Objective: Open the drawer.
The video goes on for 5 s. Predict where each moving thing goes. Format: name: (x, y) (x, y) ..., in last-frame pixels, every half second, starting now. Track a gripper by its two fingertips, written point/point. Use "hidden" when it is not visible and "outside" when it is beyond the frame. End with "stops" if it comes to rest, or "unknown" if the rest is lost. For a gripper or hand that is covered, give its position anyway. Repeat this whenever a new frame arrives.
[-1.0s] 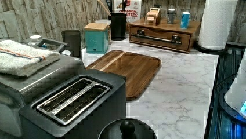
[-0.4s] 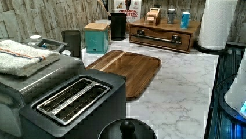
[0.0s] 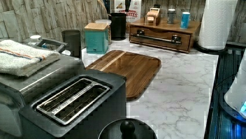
wooden drawer with metal bar handle: (163, 35) (163, 35) (163, 35) (163, 35) (163, 35) (163, 35) (163, 35) (163, 35) (163, 35) (162, 36) (159, 38)
black robot gripper: (109, 14)/(127, 11) (120, 20)/(128, 14) (129, 23)/(135, 16) (138, 24)/(143, 18) (143, 28)/(149, 21) (144, 35)/(150, 28) (144, 41)/(151, 33) (145, 48)/(152, 40) (148, 51)/(153, 42) (146, 51)/(152, 43) (139, 53)/(147, 45)

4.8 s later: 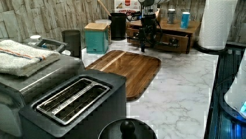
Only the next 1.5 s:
wooden drawer with metal bar handle: (161, 36) (156, 41) (153, 43) (152, 44)
black robot gripper: (143, 52)/(150, 44) (135, 56)/(143, 47) (131, 59)/(140, 50) (130, 60)/(139, 51)

